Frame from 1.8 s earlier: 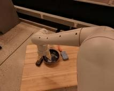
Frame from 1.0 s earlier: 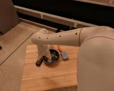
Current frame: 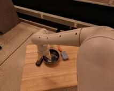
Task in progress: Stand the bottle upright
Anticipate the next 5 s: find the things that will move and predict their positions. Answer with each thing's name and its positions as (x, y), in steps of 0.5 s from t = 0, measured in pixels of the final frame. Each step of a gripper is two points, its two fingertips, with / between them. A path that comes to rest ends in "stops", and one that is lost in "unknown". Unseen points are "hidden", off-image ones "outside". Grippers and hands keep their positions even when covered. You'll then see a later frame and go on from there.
robot's right gripper: (40, 60)/(51, 59) (41, 59)/(52, 57) (45, 47)/(55, 45) (41, 40)/(51, 38) (40, 40)/(48, 36) (36, 36)/(44, 31) (36, 35)/(44, 31) (35, 37)/(42, 33) (36, 38)/(43, 35) (37, 41)/(44, 38) (40, 43)/(47, 40)

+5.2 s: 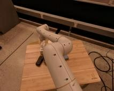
clear plastic bottle with white cap: (43, 48) (43, 48) (43, 48) (43, 47) (43, 46) (41, 43) (39, 39) (40, 37) (39, 37) (39, 36) (38, 31)
robot's right gripper: (40, 44)/(47, 41) (39, 45)/(46, 42) (39, 46)/(46, 43) (41, 45)/(44, 44) (42, 43)/(43, 42) (41, 37)/(42, 37) (38, 35)/(39, 35) (39, 33)/(39, 33) (36, 33)/(37, 32) (36, 33)/(37, 32) (35, 28)/(36, 27)

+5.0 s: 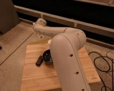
clear plastic bottle with white cap: (38, 31) (37, 27) (34, 33) (33, 35) (35, 34) (36, 36) (37, 37) (37, 40) (37, 43) (37, 45) (37, 45)
robot's right gripper: (35, 28)/(36, 27) (35, 23)/(36, 23) (33, 28)/(34, 27) (29, 34)/(29, 33) (33, 30)/(33, 30) (33, 34)/(34, 33) (35, 34)/(36, 33) (35, 37)/(35, 36) (34, 39)/(35, 38) (34, 42)/(37, 38) (33, 44)/(39, 37)

